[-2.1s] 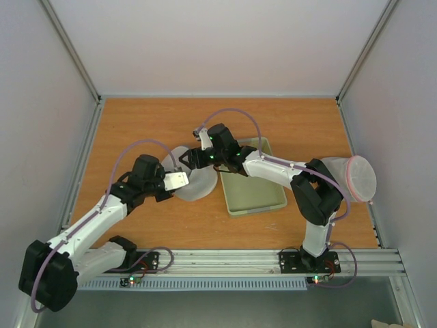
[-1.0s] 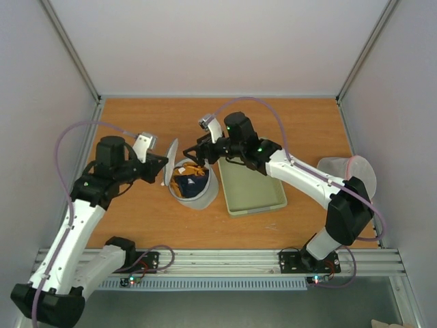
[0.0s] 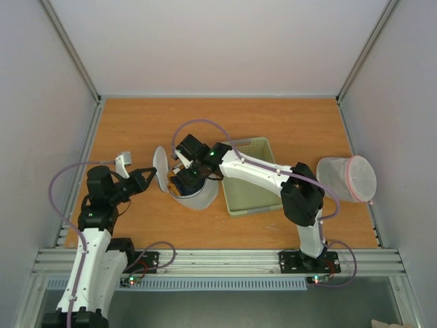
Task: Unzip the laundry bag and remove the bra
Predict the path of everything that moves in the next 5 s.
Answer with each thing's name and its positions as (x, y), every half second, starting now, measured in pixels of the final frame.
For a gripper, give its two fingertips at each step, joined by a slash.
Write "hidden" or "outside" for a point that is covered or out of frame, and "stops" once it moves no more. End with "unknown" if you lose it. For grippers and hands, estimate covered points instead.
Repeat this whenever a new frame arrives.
white mesh laundry bag with grey zipper: (188, 182) (188, 182) (185, 181) (186, 177) (183, 176) (175, 179) stops
navy blue bra: (187, 183) (187, 183) (180, 175) (175, 165) (176, 167) (178, 176) (177, 179) (177, 179) (176, 175) (177, 158) (211, 149)
orange bra: (183, 181) (183, 182) (179, 181) (175, 181) stops
robot's right gripper: (177, 177)/(190, 168) (180, 182)/(187, 177) (178, 173)/(178, 173) (175, 142)/(175, 142) (175, 152)/(175, 152) (178, 174)/(186, 167) (169, 176)/(183, 164) (169, 178)/(178, 170) (174, 165)/(175, 164) (178, 143)/(179, 142) (231, 114)/(232, 114)

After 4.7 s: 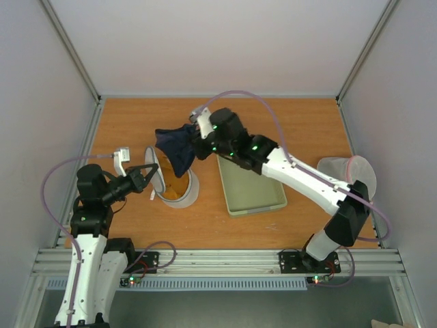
navy blue bra: (178, 147) (241, 151) (241, 166) (245, 168) (248, 169) stops
orange bra: (174, 178) (174, 178) (174, 178) (174, 178) (174, 178) (174, 181) (174, 184) (174, 184) (173, 179) (172, 167) (175, 143)
robot's right gripper: (184, 133)/(185, 132) (249, 139)/(250, 139) (246, 156)/(248, 156) (231, 134)/(255, 133) (179, 148)/(197, 138) (158, 186)/(168, 175) (160, 194)/(171, 180) (161, 192)/(172, 178) (167, 183)/(167, 183) (167, 163)/(167, 163) (168, 147)/(168, 147)

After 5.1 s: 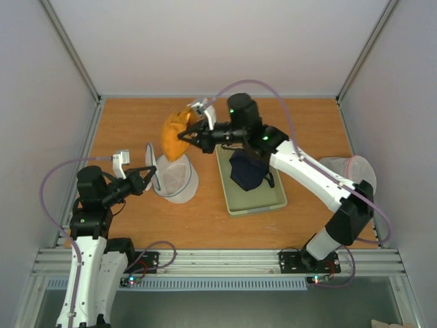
orange bra: (177, 134) (244, 154) (257, 187) (256, 185) (255, 183) stops
robot's left gripper: (155, 168)/(155, 168) (155, 169)/(155, 169) (155, 169)/(155, 169) (155, 169)/(155, 169) (169, 172)/(169, 172) (183, 173)/(183, 173) (181, 173)/(192, 178) (182, 149)/(199, 164) (122, 122)/(146, 127) (119, 158)/(143, 157) (136, 155)/(158, 156)
robot's right gripper: (177, 133)/(177, 133) (232, 142)/(232, 142) (243, 178)/(243, 178) (229, 158)/(254, 154) (229, 144)/(255, 139) (230, 149)/(254, 142) (230, 149)/(255, 142) (247, 130)/(271, 128) (292, 109)/(317, 112) (299, 142)/(323, 146) (294, 151)/(317, 154)

